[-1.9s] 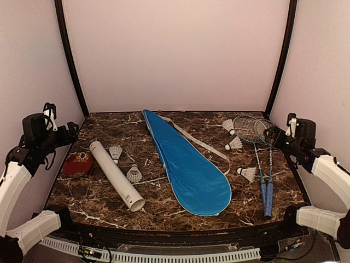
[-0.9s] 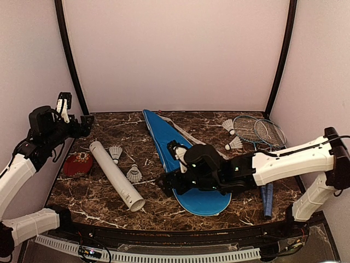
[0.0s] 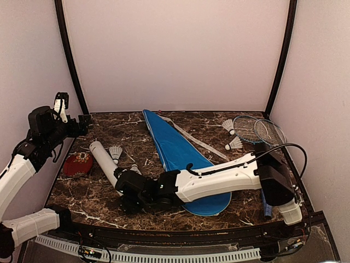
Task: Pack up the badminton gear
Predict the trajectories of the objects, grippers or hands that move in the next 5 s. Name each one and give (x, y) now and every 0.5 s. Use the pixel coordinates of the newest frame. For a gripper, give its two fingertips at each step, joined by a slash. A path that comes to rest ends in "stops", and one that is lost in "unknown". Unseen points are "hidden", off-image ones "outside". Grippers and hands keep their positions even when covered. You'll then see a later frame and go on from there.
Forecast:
white shuttlecock tube: (116, 176) (115, 176) (114, 177) (119, 181) (131, 193) (141, 201) (146, 205) (148, 208) (145, 207) (141, 205) (137, 203)
clear plastic tube lid: hidden hidden hidden hidden hidden hidden hidden (190, 225) (189, 220) (188, 212) (187, 204)
robot's left gripper: (70, 117)/(90, 117) (70, 119)/(90, 118) (71, 119)/(91, 119) (78, 121)/(97, 122) (108, 127)/(123, 135) (139, 163)/(144, 187) (154, 184)/(153, 210) (166, 199)/(161, 223) (166, 203)/(160, 226) (167, 204)/(162, 224) (161, 204)/(161, 222)
robot's right gripper: (120, 204)/(138, 191) (124, 206)/(139, 194) (126, 205)/(138, 194) (137, 208)/(148, 195) (161, 219)/(169, 206) (178, 228)/(184, 214) (183, 217)/(195, 198) (192, 203)/(206, 189) (192, 201)/(206, 190) (192, 200)/(206, 191) (196, 191)/(210, 185)

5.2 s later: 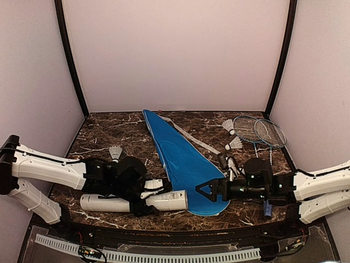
robot's right gripper: (196, 188)/(209, 186) (202, 192)/(210, 192) (194, 203)/(200, 203) (190, 201)/(194, 201) (182, 197)/(185, 197) (183, 197)/(183, 197) (184, 195)/(184, 195) (186, 195)/(186, 195) stops

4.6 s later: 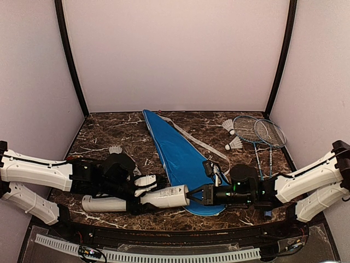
white shuttlecock tube: (136, 199) (136, 199) (136, 199) (134, 198) (133, 198) (132, 197) (133, 197) (133, 197) (133, 197) (131, 193) (126, 183)
robot's left gripper: (155, 191)/(158, 209) (155, 190)/(158, 208) (155, 190)/(158, 208) (154, 191)/(157, 209) (153, 189)/(156, 207) (152, 189)/(155, 207) (152, 189)/(155, 208) (152, 190)/(155, 208) (152, 190)/(155, 208) (149, 183)/(153, 202) (138, 167)/(147, 185)
robot's right gripper: (188, 195)/(188, 195) (188, 194)/(188, 194) (188, 194)/(189, 194) (193, 193)/(193, 193) (197, 194)/(197, 194) (197, 193)/(198, 193) (191, 191)/(192, 191) (190, 193)/(191, 193) (190, 192)/(190, 192) (194, 192)/(194, 192) (188, 197)/(189, 197)

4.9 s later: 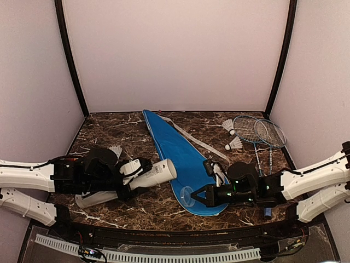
white shuttlecock tube: (127, 185) (119, 170) (119, 169) (120, 170) (119, 169) (116, 166) (117, 167) (118, 169) (118, 170) stops
clear plastic tube lid: (188, 197) (172, 209) (169, 218) (171, 218) stops
white shuttlecock: hidden (247, 174) (247, 174) (247, 174) (247, 174) (247, 174) (247, 174) (245, 175) (241, 179) (245, 179) (243, 176)
robot's left gripper: (141, 170)/(148, 189) (128, 154)/(139, 170) (127, 153)/(139, 170) (128, 154)/(139, 171) (124, 151)/(136, 167) (121, 148)/(134, 164) (123, 150)/(135, 166) (125, 152)/(137, 168) (127, 154)/(138, 170) stops
robot's right gripper: (192, 196)/(192, 196) (177, 207)/(177, 207) (174, 214)/(175, 214) (175, 215)/(178, 213) (175, 204)/(182, 200) (208, 169)/(219, 167) (239, 162)/(251, 160) (235, 169)/(250, 167) (234, 174)/(247, 172) (234, 173)/(245, 171) (237, 177)/(246, 175)

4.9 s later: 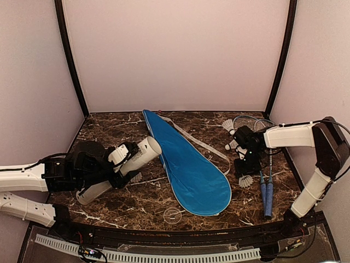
white shuttlecock tube: (119, 170) (130, 170) (140, 169) (148, 168) (149, 168) (150, 167) (150, 167) (148, 168) (144, 175) (135, 178) (134, 179)
white shuttlecock: (245, 179) (232, 155) (219, 132) (204, 116) (184, 118) (174, 122) (172, 121) (172, 123) (181, 130) (209, 160) (212, 183)
robot's left gripper: (127, 155)/(139, 171) (131, 156)/(141, 173) (149, 153)/(158, 170) (157, 153)/(166, 169) (158, 153)/(166, 169) (158, 152)/(166, 167) (158, 151)/(167, 166) (157, 152)/(166, 167) (154, 159)/(162, 175) (148, 163)/(155, 180) (147, 166)/(153, 184)
robot's right gripper: (237, 177)/(246, 175) (233, 172)/(240, 172) (214, 131)/(218, 133) (198, 107)/(200, 109) (177, 113)/(180, 114) (167, 122)/(170, 122) (164, 119)/(168, 119) (164, 121)/(169, 121) (176, 123)/(180, 123) (206, 158)/(210, 159) (210, 184)/(215, 186)

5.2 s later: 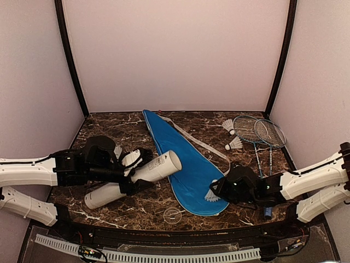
white shuttlecock: (213, 191) (204, 188) (195, 185) (196, 191) (195, 190) (193, 194) (193, 200) (194, 200) (194, 200) (194, 200) (198, 201)
robot's right gripper: (210, 186)/(215, 189) (208, 184)/(220, 192) (219, 171)/(236, 177) (212, 179)/(225, 177) (205, 183)/(215, 179) (196, 185)/(203, 182) (200, 196)/(205, 193) (201, 196)/(206, 193) (198, 189)/(204, 187) (193, 191)/(200, 189) (193, 193)/(205, 193)

